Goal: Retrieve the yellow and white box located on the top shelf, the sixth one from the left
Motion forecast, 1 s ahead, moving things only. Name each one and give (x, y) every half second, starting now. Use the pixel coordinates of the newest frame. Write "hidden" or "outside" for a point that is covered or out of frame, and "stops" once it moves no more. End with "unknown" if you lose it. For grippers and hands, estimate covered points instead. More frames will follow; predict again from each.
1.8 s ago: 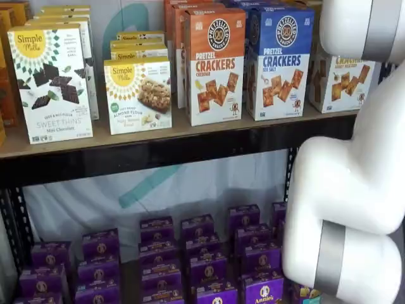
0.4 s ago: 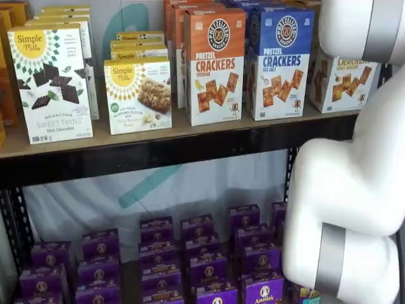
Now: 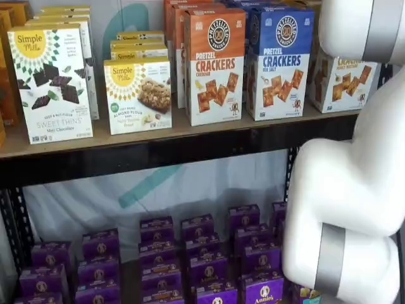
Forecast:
yellow and white pretzel cracker box: (347, 60) (351, 61) (361, 67)

